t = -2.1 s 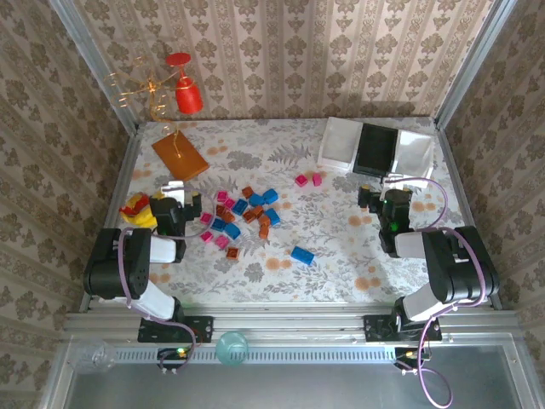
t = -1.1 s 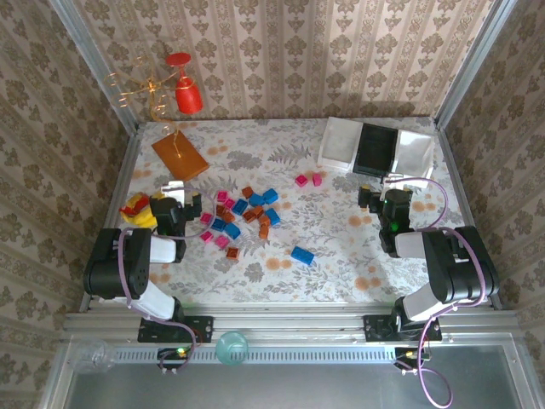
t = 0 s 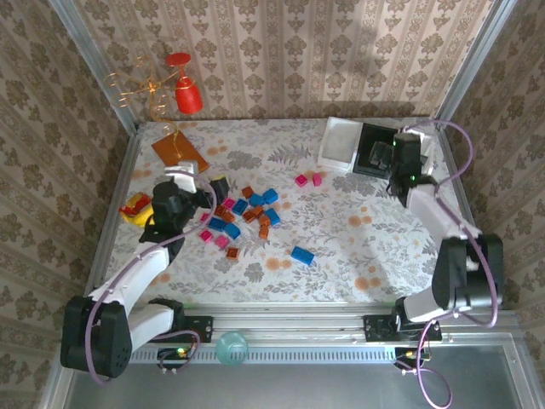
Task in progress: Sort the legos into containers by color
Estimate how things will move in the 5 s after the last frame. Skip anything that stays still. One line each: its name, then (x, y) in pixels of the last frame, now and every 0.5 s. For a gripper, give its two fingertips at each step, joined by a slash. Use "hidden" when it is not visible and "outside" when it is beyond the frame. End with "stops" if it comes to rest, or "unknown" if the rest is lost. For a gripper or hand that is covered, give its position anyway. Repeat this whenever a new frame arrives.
white and black three-bin tray: (376, 151) (367, 149) (354, 148) (326, 149) stops
pink lego brick: (317, 179) (317, 179) (317, 179) (317, 179) (317, 179) hidden hidden hidden hidden (286, 146) (287, 144)
robot's left gripper: (194, 174)/(222, 176) (203, 177)/(231, 180) (202, 178)/(230, 181) (200, 178)/(229, 180) (213, 180)/(240, 183) (236, 179)/(260, 187) (232, 177)/(257, 184) (229, 176)/(255, 183) (228, 181)/(253, 185) (215, 193)/(242, 193) (209, 189)/(233, 186)
robot's right gripper: (383, 148)/(412, 158) (386, 151)/(404, 156) (357, 150)/(367, 151) (336, 155)/(347, 155) (336, 154)/(356, 152) (315, 186)/(331, 184) (312, 181)/(324, 179) (320, 186)/(326, 186) (295, 140)/(301, 141) (290, 138)/(305, 140) (282, 195)/(302, 191)

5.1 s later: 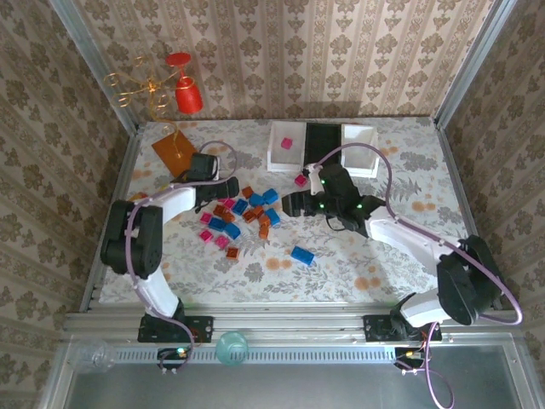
pink lego brick: (221, 196) hidden hidden (288, 144) hidden (291, 150) hidden hidden (292, 149) (293, 147) (293, 144)
pink lego brick: (301, 180) (301, 180) (301, 180) (301, 180) (301, 180) (301, 180) hidden hidden hidden hidden (285, 158)
robot's left gripper: (212, 189)/(233, 187) (217, 193)/(229, 192) (222, 182)/(231, 182) (270, 139)/(278, 140) (272, 137)/(290, 142) (280, 179)/(297, 186) (292, 180)/(306, 187) (295, 178)/(305, 183) (289, 172)/(296, 176) (281, 137)/(293, 140) (252, 160)/(271, 164)
robot's right gripper: (285, 201)/(305, 196) (293, 214)/(313, 208) (300, 217)/(322, 211) (326, 208)/(352, 205) (326, 207)/(353, 204) (327, 206)/(354, 203) (328, 206)/(355, 203) (328, 205)/(356, 203) (329, 205)/(356, 203) (328, 206)/(356, 203) (323, 208)/(349, 204)

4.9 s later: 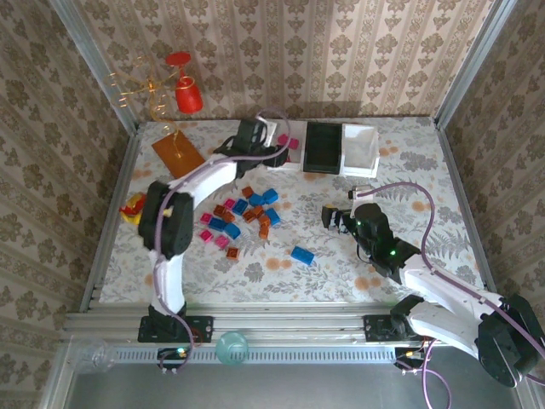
pink lego brick: (206, 236) (206, 236) hidden hidden hidden hidden (226, 179) hidden hidden (286, 145) (286, 145)
long blue lego brick: (302, 255) (302, 255) (302, 255) (302, 255) (302, 255) (302, 255) (302, 255) (302, 255) (302, 255) (302, 252) (301, 235)
robot's left gripper: (267, 148)/(284, 152) (213, 207)/(233, 207) (195, 231)/(213, 227) (197, 239)/(214, 234) (196, 237)/(211, 234) (199, 233)/(210, 232) (211, 196)/(220, 195) (271, 148)/(280, 149) (269, 140)/(286, 143) (229, 184)/(249, 186) (223, 209)/(244, 212)
robot's right gripper: (328, 206)/(356, 203) (301, 223)/(325, 213) (300, 224)/(323, 214) (299, 222)/(322, 211) (298, 222)/(322, 212) (298, 224)/(322, 214) (298, 224)/(322, 214) (303, 218)/(328, 209) (305, 216)/(330, 207) (280, 235)/(302, 219) (292, 263)/(314, 249)

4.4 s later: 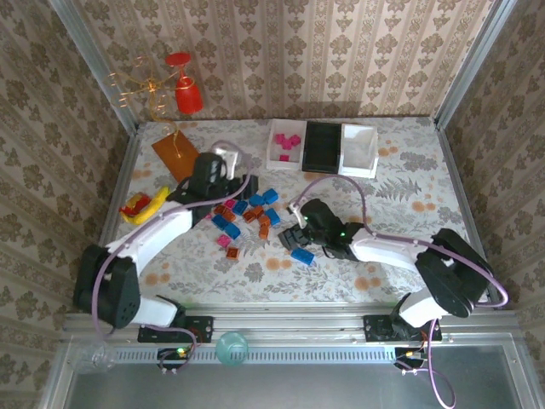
long blue lego brick: (302, 255) (301, 238) (300, 221) (309, 183) hidden hidden (318, 145) (318, 145) (318, 145) (318, 145) hidden
robot's left gripper: (236, 176)/(255, 179) (222, 209)/(243, 212) (226, 212)/(246, 214) (233, 211)/(252, 214) (239, 197)/(259, 201) (222, 202)/(243, 202) stops
robot's right gripper: (284, 233)/(305, 218) (291, 261)/(313, 246) (296, 263)/(304, 257) (305, 194)/(313, 193) (312, 143)/(323, 144) (293, 168)/(316, 162) (276, 230)/(293, 219) (271, 201)/(288, 194) (267, 197)/(282, 192) (281, 193)/(291, 189) (313, 137)/(325, 138)

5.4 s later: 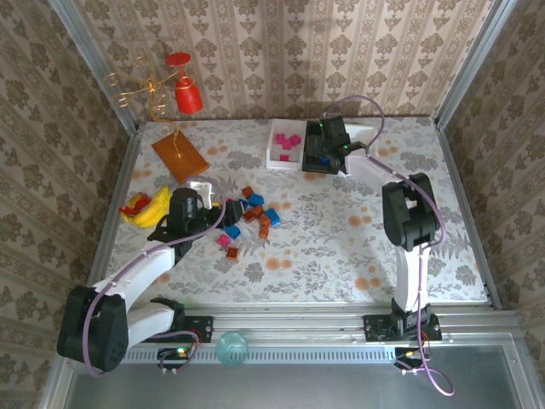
orange lego brick: (263, 232) (263, 232) hidden hidden hidden hidden hidden hidden (359, 146) stops
robot's left gripper: (219, 204)/(240, 204) (216, 204)/(237, 203) (216, 204)/(236, 203) (218, 204)/(237, 203) (232, 205)/(251, 206) (264, 192)/(282, 201) (255, 189)/(276, 200) (244, 187)/(267, 196) (210, 203)/(232, 203) (224, 225)/(240, 225) (233, 228)/(248, 229)
robot's right gripper: (314, 143)/(335, 143) (268, 233)/(289, 220) (257, 239)/(276, 231) (262, 232)/(272, 230) (279, 230)/(285, 229) (335, 185)/(341, 186) (360, 145)/(365, 148) (351, 133)/(367, 139) (290, 195)/(313, 186) (293, 203)/(317, 194) (299, 207)/(323, 199)

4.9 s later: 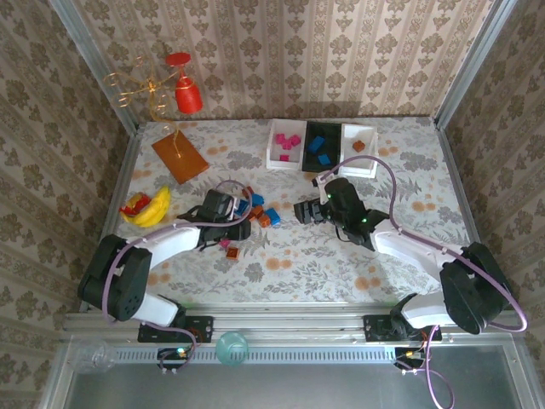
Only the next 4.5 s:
blue lego brick: hidden (238, 237) hidden hidden (315, 154) stops
robot's left gripper: (231, 228)/(247, 229) (237, 230)/(249, 230) (247, 209)/(256, 210) (286, 160)/(294, 161) (311, 141)/(319, 142) (311, 136)/(327, 140) (250, 188)/(267, 190) (256, 220)/(269, 222) (262, 219)/(272, 220) (268, 216)/(274, 218)
robot's right gripper: (299, 205)/(324, 197) (293, 217)/(314, 206) (300, 206)/(324, 198) (321, 196)/(347, 194) (329, 192)/(358, 189) (331, 190)/(361, 186) (307, 218)/(332, 211) (304, 219)/(328, 212) (306, 218)/(330, 211) (312, 213)/(338, 207)

